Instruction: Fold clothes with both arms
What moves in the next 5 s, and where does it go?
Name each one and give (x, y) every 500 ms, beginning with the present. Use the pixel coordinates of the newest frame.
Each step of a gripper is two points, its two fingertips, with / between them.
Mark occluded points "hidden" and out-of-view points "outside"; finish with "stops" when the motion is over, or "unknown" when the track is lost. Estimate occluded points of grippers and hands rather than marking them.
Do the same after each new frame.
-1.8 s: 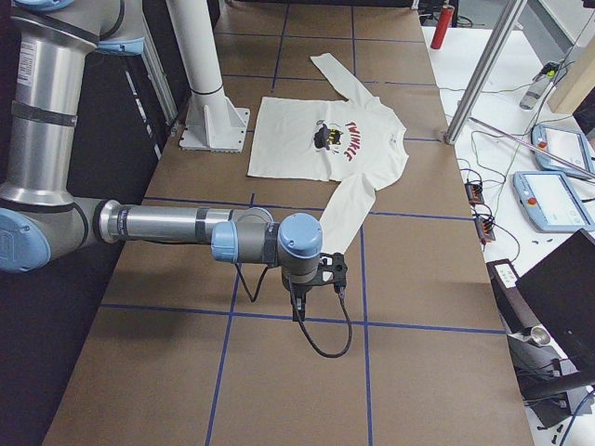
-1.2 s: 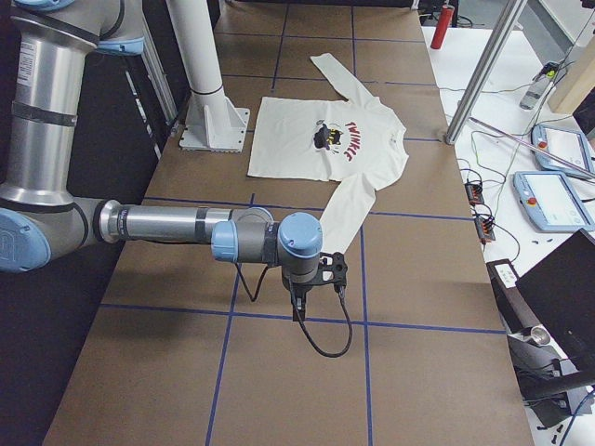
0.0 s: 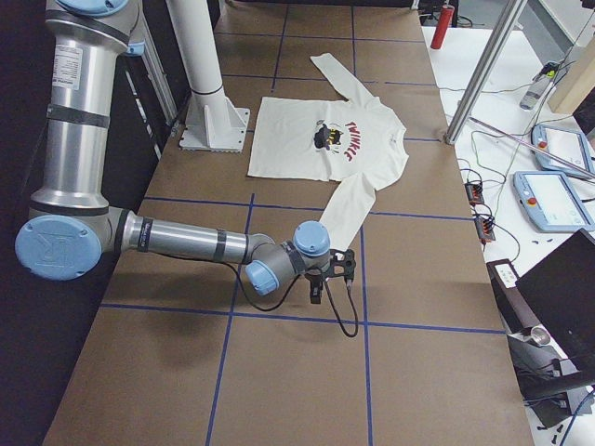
robot's left gripper: outside outside outside outside outside outside outside outside outside (338, 17)/(336, 23) (338, 40)/(339, 48)
robot's right gripper: (320, 269)/(318, 295) (323, 269)/(320, 293) (323, 269)/(320, 292) (322, 270)/(318, 291) (322, 277)/(322, 278) (328, 244)/(328, 244) (342, 165)/(342, 165) (338, 110)/(338, 111) (341, 94)/(339, 100) (342, 77)/(336, 95) (348, 99)/(341, 118)

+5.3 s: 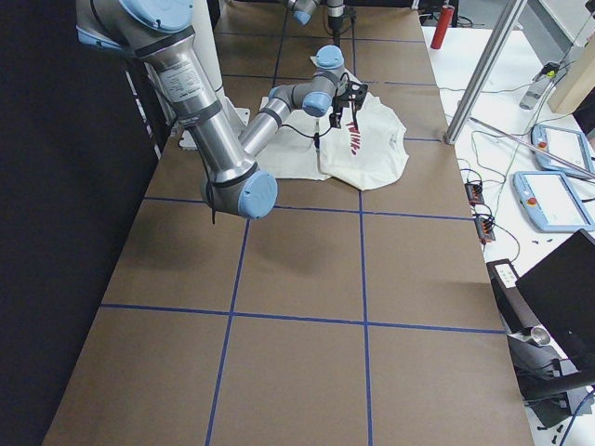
robot's left gripper: (336, 46)/(336, 53) (330, 50)/(330, 57) (326, 55)/(326, 61) (325, 58)/(325, 58) (327, 57)/(327, 57) (338, 74)/(338, 74) (342, 120)/(342, 120) (332, 142)/(333, 144) (322, 112)/(328, 117) (312, 92)/(317, 96) (312, 92)/(317, 96)
robot's right gripper: (347, 108)/(339, 127) (343, 109)/(336, 128) (342, 105)/(335, 125) (342, 102)/(335, 122) (341, 105)/(334, 125) (345, 133)/(339, 155) (344, 163)/(341, 185) (343, 167)/(340, 189) (325, 157)/(319, 177) (283, 153)/(273, 170) (267, 162)/(257, 176)

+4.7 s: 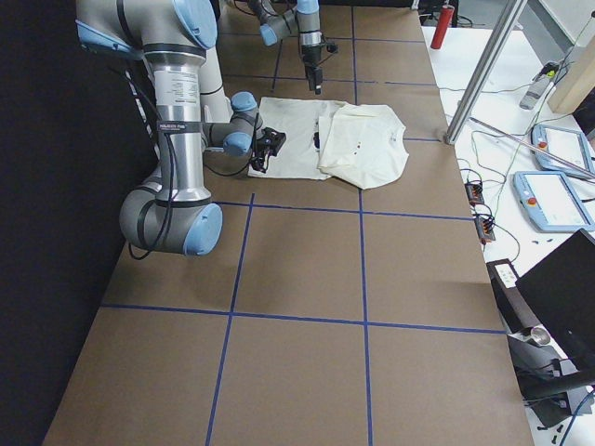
robot's left gripper: (312, 92)/(317, 96) (311, 93)/(317, 97) (311, 93)/(317, 98) (312, 94)/(317, 98) (310, 94)/(318, 98) (300, 91)/(309, 94) (274, 92)/(283, 97) (265, 93)/(273, 99) (262, 94)/(269, 100) stops
robot's right gripper: (275, 157)/(265, 172) (265, 164)/(255, 177) (258, 168)/(249, 179) (252, 173)/(249, 176) (248, 174)/(248, 174) (251, 169)/(250, 170) (259, 166)/(259, 167) stops

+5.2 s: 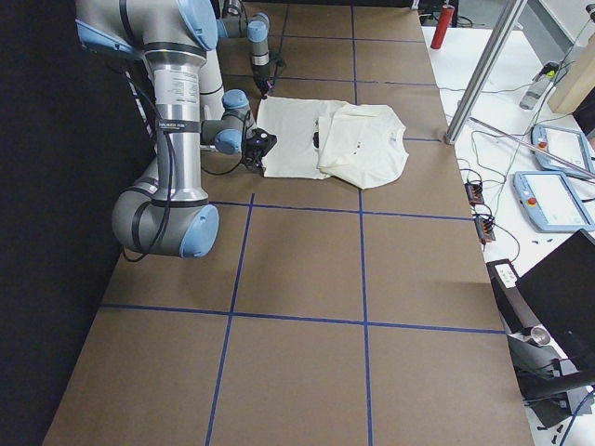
cream long-sleeve shirt: (330, 141) (325, 137) (319, 134) (312, 131) (308, 131) (313, 134) (318, 137) (322, 137) (328, 138) stops
robot's left gripper: (264, 99)/(264, 99) (260, 88)/(260, 88) (254, 71)/(255, 71) (244, 66)/(244, 66) (239, 64)/(239, 64) (239, 64)/(239, 64) (266, 64)/(266, 64) (300, 72)/(300, 72) (328, 83)/(328, 83) (343, 93)/(343, 93) (347, 93)/(347, 93)
robot's right gripper: (261, 167)/(261, 168) (255, 159)/(255, 159) (243, 144)/(243, 144) (238, 138)/(238, 138) (234, 134)/(234, 134) (235, 132)/(234, 133) (265, 137)/(264, 137) (301, 152)/(301, 153) (337, 163)/(337, 163) (350, 171)/(350, 171) (353, 171)/(353, 172)

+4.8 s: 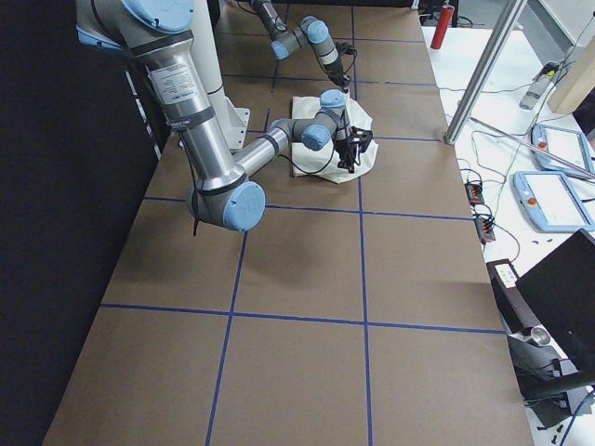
cream long-sleeve shirt: (333, 138) (333, 138) (333, 138) (333, 138) (333, 138) (333, 138) (333, 138) (317, 142) (291, 148) (277, 151) (272, 151)
robot's left gripper: (345, 93)/(346, 93) (348, 92)/(351, 93) (348, 88)/(352, 90) (346, 89)/(350, 91) (345, 90)/(349, 92) (345, 90)/(349, 92) (345, 91)/(349, 92) (345, 91)/(349, 92) (344, 92)/(348, 93) (340, 94)/(344, 95) (309, 95)/(314, 98)
robot's right gripper: (352, 172)/(352, 172) (358, 165)/(357, 166) (350, 150)/(346, 158) (325, 159)/(316, 169) (309, 165)/(299, 174) (304, 167)/(294, 176) (300, 170)/(296, 174) (280, 161)/(280, 161) (226, 149)/(226, 150) (214, 148)/(211, 152) (248, 137)/(234, 151)

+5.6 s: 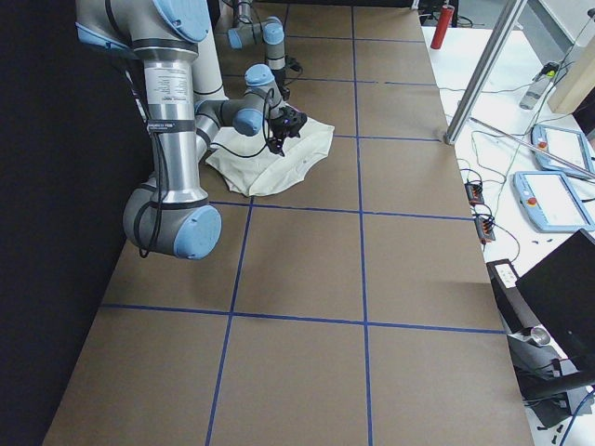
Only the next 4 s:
cream long-sleeve shirt: (272, 151) (274, 150) (275, 149) (288, 146) (312, 140) (327, 137) stops
robot's left gripper: (276, 103)/(282, 107) (277, 105)/(282, 109) (283, 106)/(285, 107) (312, 96)/(312, 96) (357, 99)/(357, 99) (373, 103)/(374, 104) (351, 87)/(359, 88) (346, 87)/(353, 88) (344, 89)/(351, 90)
robot's right gripper: (298, 138)/(283, 156) (301, 142)/(288, 159) (301, 142)/(288, 160) (302, 143)/(288, 160) (302, 138)/(288, 155) (300, 131)/(287, 149) (301, 134)/(291, 150) (291, 133)/(288, 147) (286, 143)/(288, 155)

